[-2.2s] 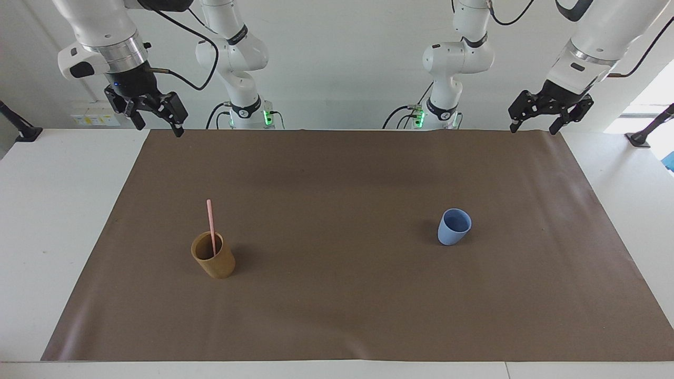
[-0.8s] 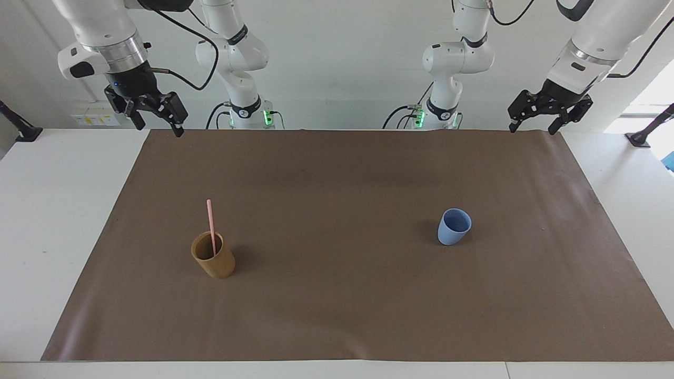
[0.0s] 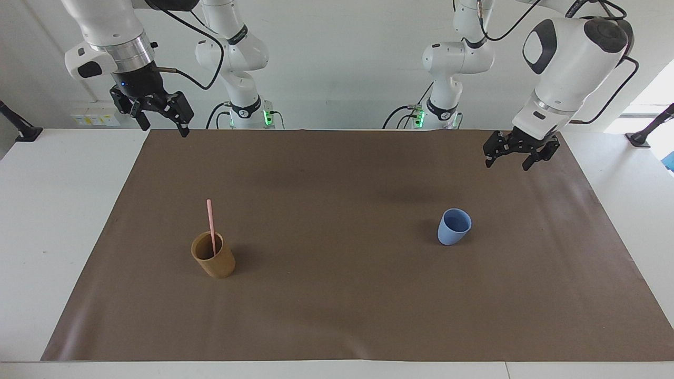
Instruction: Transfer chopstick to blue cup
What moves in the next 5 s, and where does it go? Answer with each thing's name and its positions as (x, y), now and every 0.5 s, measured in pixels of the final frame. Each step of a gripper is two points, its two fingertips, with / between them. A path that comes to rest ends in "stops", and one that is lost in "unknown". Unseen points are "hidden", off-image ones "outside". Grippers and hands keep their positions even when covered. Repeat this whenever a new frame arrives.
blue cup: (454, 226) (454, 226) (454, 226) (454, 226) (455, 223) (439, 211) (393, 205) (351, 211) (333, 217) stops
robot's left gripper: (489, 172)/(523, 174) (470, 203)/(500, 200) (458, 224)/(486, 220) (463, 225)/(474, 223) (470, 226)/(472, 225) (447, 205)/(448, 205) (374, 205)/(375, 205) (349, 211)/(350, 211) (342, 215)/(347, 214) (348, 215)/(378, 210) (418, 197)/(452, 194)
robot's right gripper: (148, 128)/(184, 134) (152, 129)/(189, 134) (153, 129)/(190, 134) (153, 129)/(190, 134) (153, 129)/(190, 134) (153, 129)/(190, 134) (154, 129)/(190, 135) (154, 137)/(191, 142) (165, 164)/(203, 167) (187, 195)/(217, 194) (200, 208)/(218, 207)

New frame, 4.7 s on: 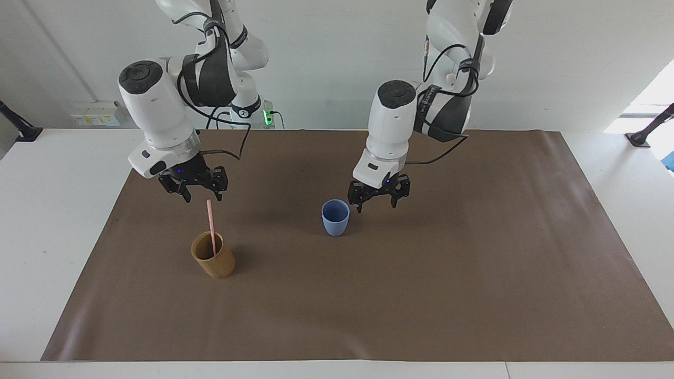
pink chopstick: (213, 236) (213, 236) (209, 228) (224, 179) (287, 173) (328, 169) (330, 189) (335, 198) stops
robot's left gripper: (372, 208)/(404, 204) (447, 191)/(482, 190) (491, 170)/(527, 172) (501, 151)/(539, 154) (510, 128)/(549, 131) (510, 118)/(549, 121) stops
robot's right gripper: (193, 204)/(221, 202) (205, 209)/(212, 208) (198, 189)/(202, 189) (214, 141)/(217, 140) (287, 136)/(289, 137) (324, 135)/(327, 136) (330, 161)/(333, 162) (326, 168)/(333, 172) (286, 163)/(312, 173) (201, 145)/(236, 151) (160, 112)/(199, 117)

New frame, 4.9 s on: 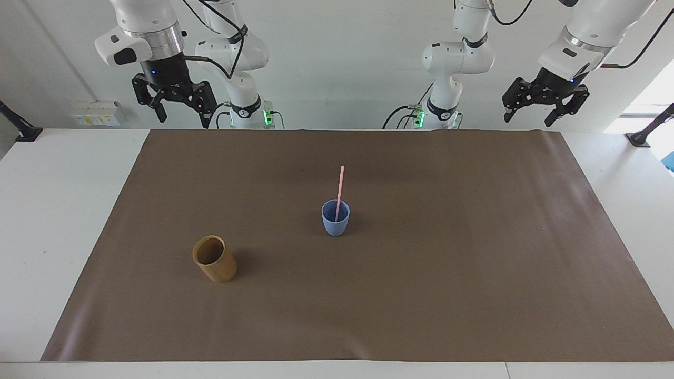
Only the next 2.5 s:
robot's right gripper: (165, 120)/(204, 125) (153, 104)/(193, 109) (157, 103)/(196, 108) stops

